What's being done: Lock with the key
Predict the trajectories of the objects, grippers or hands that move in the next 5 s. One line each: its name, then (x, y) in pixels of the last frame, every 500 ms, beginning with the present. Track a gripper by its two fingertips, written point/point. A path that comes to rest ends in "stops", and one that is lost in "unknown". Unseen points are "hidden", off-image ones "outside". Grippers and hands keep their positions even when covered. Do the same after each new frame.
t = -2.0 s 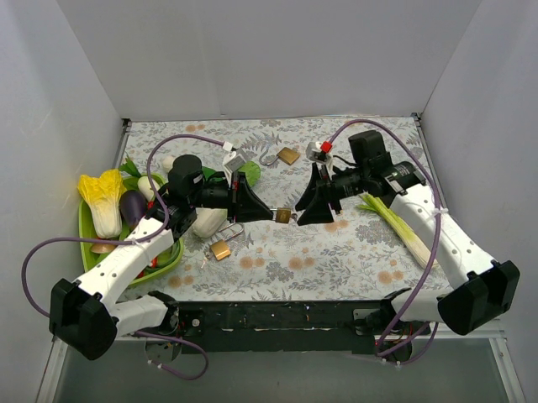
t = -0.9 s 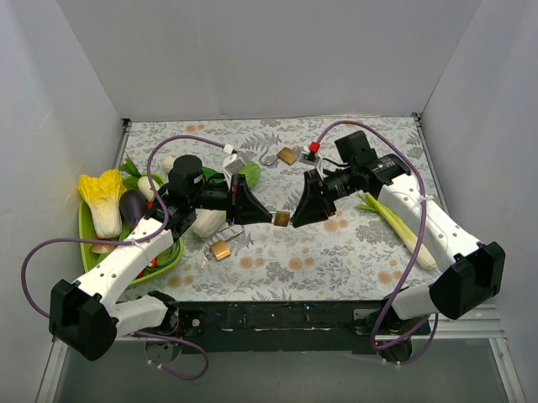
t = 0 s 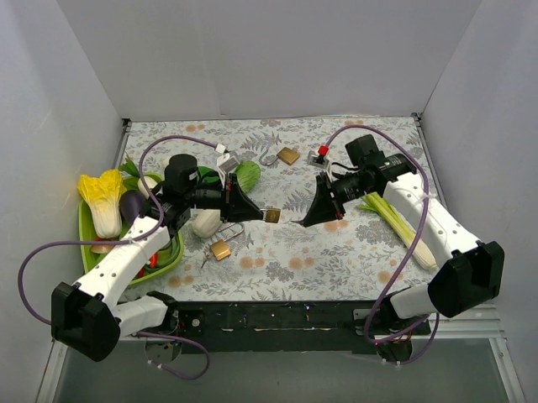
small brass padlock: (270, 215) (267, 207) (266, 201) (265, 201) (264, 201) (264, 202) (265, 205) (266, 209) hidden hidden hidden
small silver key: (297, 222) (338, 179) hidden hidden (347, 164) (347, 164) (347, 164) hidden (347, 164) stops
robot's left gripper: (264, 214)/(264, 216) (260, 206)/(261, 207) (258, 200)/(259, 201) (257, 201)/(258, 201) (256, 200)/(257, 201) (256, 202)/(257, 203) (259, 203)/(260, 203) (260, 211)/(260, 211) (260, 210)/(261, 210) (260, 210)/(261, 210) (251, 207)/(261, 207)
robot's right gripper: (302, 223)/(302, 223) (341, 182)/(341, 182) (355, 166)/(355, 166) (350, 164)/(350, 164) (351, 165)/(351, 165) (345, 164)/(355, 166) (317, 149)/(334, 134) (270, 228)/(271, 196) (268, 222)/(270, 196) (265, 218)/(266, 205) (279, 187)/(284, 177)

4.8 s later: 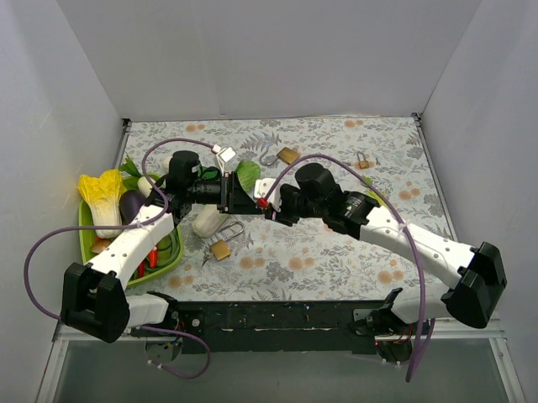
robot's left gripper: (257, 210)/(262, 210) (243, 193)/(257, 191) (242, 188)/(256, 187) (241, 189)/(256, 188) (241, 190)/(256, 189) (241, 191)/(256, 191) (231, 189)/(249, 194) (210, 219)/(228, 238) (216, 236)/(231, 259) (217, 240)/(233, 260) (219, 244)/(233, 262)
robot's right gripper: (266, 214)/(268, 201) (321, 163)/(330, 159) (329, 162)/(338, 160) (329, 168)/(338, 167) (331, 167)/(340, 166) (328, 167)/(341, 166) (325, 164)/(346, 161) (328, 130)/(353, 122) (332, 154)/(353, 147) (329, 158)/(349, 148) (328, 160)/(346, 151)

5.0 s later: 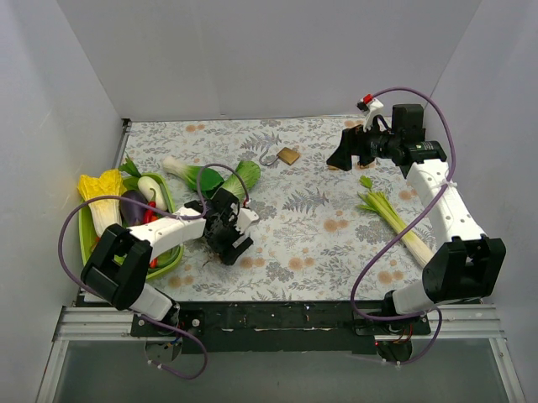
long-shackle brass padlock: hidden (226, 243) (266, 224) (288, 189) (288, 188) (291, 187) (292, 190) (290, 203) (288, 216) (288, 228) (291, 236)
keys on a ring: (208, 259) (210, 261) (254, 240) (290, 206) (294, 207) (301, 205) (306, 206) (309, 217) (311, 229) (312, 240) (314, 244)
robot's left gripper: (219, 245)/(233, 263) (224, 248)/(232, 258) (260, 223)/(273, 230) (285, 193)/(299, 187) (287, 194)/(300, 184) (292, 190)/(303, 178) (292, 192)/(302, 179) (250, 174)/(266, 159) (260, 200)/(262, 227) (271, 232)/(267, 249) (270, 242)/(269, 245)
robot's right gripper: (328, 160)/(346, 151) (327, 161)/(345, 153) (325, 171)/(343, 168) (321, 192)/(337, 188) (294, 193)/(311, 189) (292, 192)/(302, 191) (296, 186)/(297, 186) (304, 194)/(305, 194) (298, 214)/(298, 213) (296, 228)/(296, 228) (295, 230)/(295, 230)

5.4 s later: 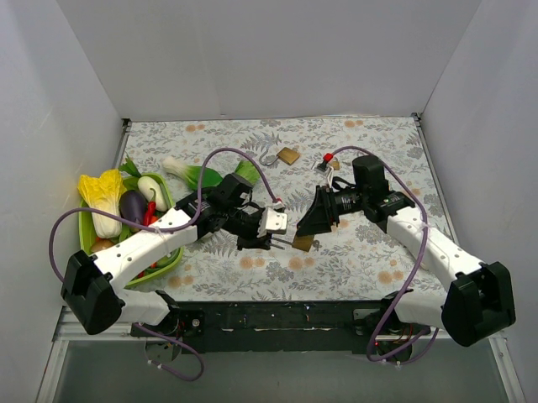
long-shackle brass padlock: (293, 241) (245, 247) (200, 252) hidden hidden hidden (298, 221) (297, 203) (300, 185) (306, 180) (309, 179)
keys on a ring: (316, 245) (249, 255) (185, 265) (185, 265) (185, 265) hidden (283, 242) (293, 225) (307, 204) hidden hidden
robot's left gripper: (271, 246)/(270, 249) (267, 237)/(267, 238) (229, 245)/(231, 268) (192, 245)/(203, 272) (192, 250)/(202, 274) (204, 260)/(209, 276) (261, 253)/(268, 267) (297, 203)/(312, 203) (300, 192)/(314, 182) (310, 185)/(321, 172) (311, 188)/(321, 175)
robot's right gripper: (296, 232)/(297, 226) (306, 216)/(311, 206) (308, 222)/(315, 211) (308, 223)/(316, 213) (308, 224)/(316, 213) (308, 223)/(316, 213) (315, 211)/(325, 202) (329, 204)/(346, 196) (309, 203)/(325, 197) (305, 188)/(318, 185) (308, 184)/(317, 182)

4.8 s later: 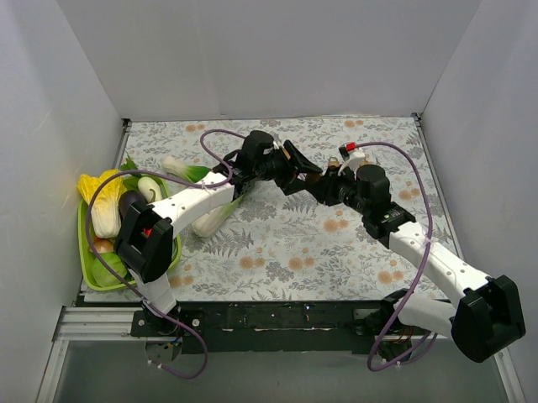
long-shackle brass padlock: (308, 178) (310, 181) (311, 188) (304, 203) (298, 212) (297, 213) (292, 220) (285, 228) (286, 226) stops
keys on a ring: hidden (319, 201) hidden (319, 222) (319, 222) (319, 223) (314, 228) (306, 237) hidden hidden hidden
robot's left gripper: (311, 185)/(321, 171) (312, 188)/(321, 175) (289, 181)/(304, 162) (272, 194)/(274, 222) (289, 209)/(286, 227) (294, 218)/(293, 223) (290, 225)/(290, 227) (283, 228)/(283, 230) (288, 223)/(288, 225) (289, 224)/(289, 226) (278, 199)/(278, 218)
robot's right gripper: (309, 185)/(312, 185) (309, 181)/(316, 180) (315, 186)/(318, 186) (307, 207)/(308, 206) (302, 213)/(303, 212) (301, 213)/(302, 212) (299, 217)/(306, 210) (312, 211)/(319, 194) (301, 236)/(304, 213) (294, 236)/(295, 224) (296, 233)/(297, 230)

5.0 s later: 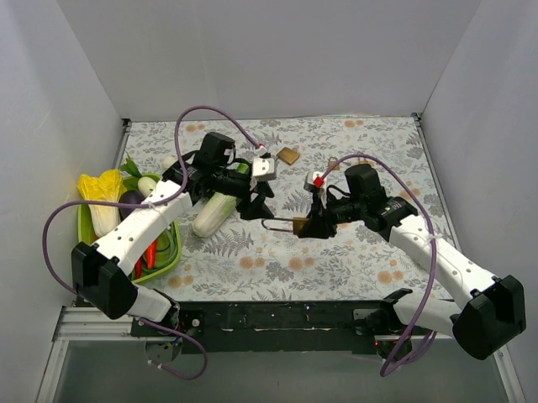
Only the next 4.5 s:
long-shackle brass padlock: (289, 225) (289, 224) (289, 226) (288, 227) (286, 229) (283, 229) (283, 228) (285, 225) (278, 215) (272, 209)
robot's left gripper: (274, 198)/(275, 217) (272, 223)/(271, 238) (275, 234)/(275, 236) (278, 238)/(279, 240) (277, 239)/(278, 241) (276, 239)/(277, 242) (276, 239)/(277, 242) (282, 229)/(282, 231) (280, 222)/(280, 224) (268, 216)/(268, 217)
robot's right gripper: (297, 233)/(297, 230) (297, 231)/(297, 227) (296, 233)/(296, 229) (294, 235)/(294, 231) (290, 238)/(291, 234) (287, 238)/(287, 235) (286, 239)/(287, 236) (290, 234)/(290, 229) (293, 232)/(293, 221) (304, 228)/(307, 210)

